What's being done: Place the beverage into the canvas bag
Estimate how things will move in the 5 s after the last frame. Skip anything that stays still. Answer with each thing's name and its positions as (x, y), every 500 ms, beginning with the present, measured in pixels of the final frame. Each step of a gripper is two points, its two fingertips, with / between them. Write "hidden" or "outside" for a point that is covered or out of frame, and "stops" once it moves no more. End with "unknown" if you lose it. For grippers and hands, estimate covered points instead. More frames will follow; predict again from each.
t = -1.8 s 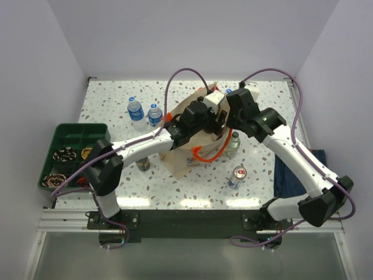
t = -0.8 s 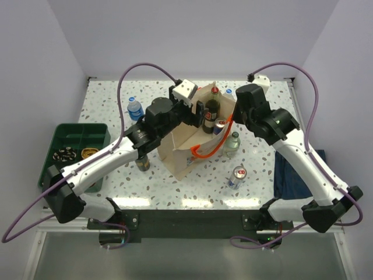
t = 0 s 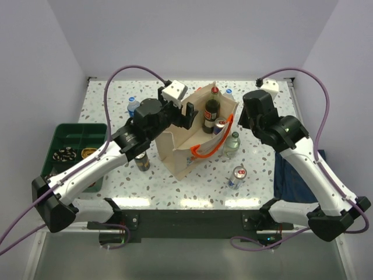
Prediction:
clear glass bottle with green cap: (233, 145) (233, 145) (233, 145) (233, 145) (233, 145) (234, 146) (240, 147) (246, 138) (249, 132) (252, 127) (254, 120)
robot's left gripper: (180, 100)/(197, 110) (170, 100)/(186, 109) (167, 101)/(183, 110) (165, 100)/(181, 109) (164, 100)/(180, 109) (164, 102)/(180, 111) (175, 108)/(187, 119) (189, 127)/(198, 142) (189, 142)/(196, 153) (187, 146)/(193, 154) (192, 153)/(193, 154)
robot's right gripper: (242, 115)/(248, 116) (243, 134)/(252, 135) (233, 132)/(245, 135) (230, 133)/(239, 135) (231, 135)/(239, 136) (233, 135)/(239, 137) (238, 137)/(245, 138) (246, 128)/(253, 129) (252, 116)/(259, 118) (255, 115)/(262, 117) (257, 109)/(264, 111)

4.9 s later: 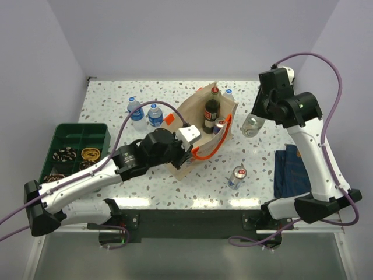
clear glass bottle with green cap: (254, 122) (251, 107) (243, 95) (221, 96) (213, 108) (206, 115) (202, 118) (201, 120) (201, 124) stops
robot's left gripper: (192, 153)/(193, 154) (195, 157)/(195, 158) (198, 157)/(198, 158) (199, 157)/(199, 157) (199, 156)/(199, 157) (198, 156)/(198, 157) (198, 157)/(198, 157) stops
robot's right gripper: (257, 109)/(264, 111) (257, 95)/(265, 96) (248, 80)/(255, 81) (227, 80)/(234, 80) (210, 94)/(217, 94) (202, 105)/(208, 104) (198, 105)/(205, 104) (198, 110)/(204, 109) (198, 114)/(203, 113) (197, 116)/(203, 115) (195, 116)/(203, 115)

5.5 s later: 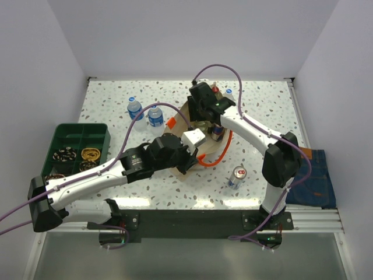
robot's right gripper: (193, 116)/(204, 115) (194, 107)/(206, 106) (208, 101)/(223, 99) (230, 115)/(246, 113) (232, 148)/(248, 144) (230, 164)/(247, 160) (229, 170)/(246, 166) (228, 170)/(245, 167) (229, 172)/(246, 170) stops

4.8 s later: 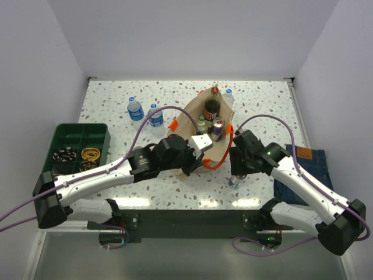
silver and blue drink can: (237, 177) (240, 178) (240, 165) (240, 150) (240, 136) (237, 125) (224, 121) (215, 125) (212, 130) (211, 133) (211, 134)
robot's right gripper: (232, 172)/(244, 171) (235, 172)/(247, 171) (236, 157)/(249, 156) (236, 143)/(249, 142) (236, 126)/(250, 126) (234, 113)/(249, 113) (221, 106)/(235, 104) (208, 118)/(220, 116) (205, 124)/(217, 122) stops

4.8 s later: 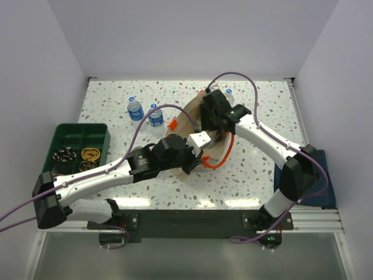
robot's left gripper: (201, 159)/(202, 160) (201, 159)/(202, 160) (201, 159)/(202, 160) (200, 158)/(201, 160) (199, 156)/(199, 158) (198, 155)/(200, 158) (197, 155)/(201, 161) (198, 156)/(203, 163) (197, 155)/(203, 163) (195, 146)/(203, 156) (181, 125)/(193, 134)
robot's right gripper: (204, 125)/(216, 124) (204, 125)/(216, 124) (204, 124)/(215, 123) (205, 124)/(216, 123) (204, 127)/(215, 127) (204, 128)/(216, 127) (204, 128)/(216, 127) (203, 121)/(217, 121) (203, 114)/(217, 114) (211, 104)/(226, 105) (224, 107)/(240, 107)

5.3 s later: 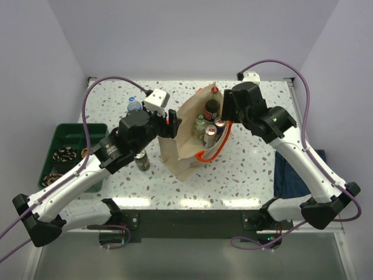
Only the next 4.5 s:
robot's left gripper: (166, 113)/(181, 119) (152, 101)/(166, 101) (151, 109)/(164, 108) (147, 111)/(160, 110) (147, 113)/(160, 113) (148, 108)/(160, 108) (150, 110)/(160, 110) (152, 108)/(159, 109) (152, 108)/(160, 109) (153, 102)/(160, 103)
robot's right gripper: (224, 111)/(240, 111) (223, 115)/(239, 116) (223, 118)/(239, 119) (221, 124)/(236, 124) (221, 124)/(235, 125) (220, 127)/(234, 128) (220, 128)/(234, 128) (220, 128)/(234, 129) stops

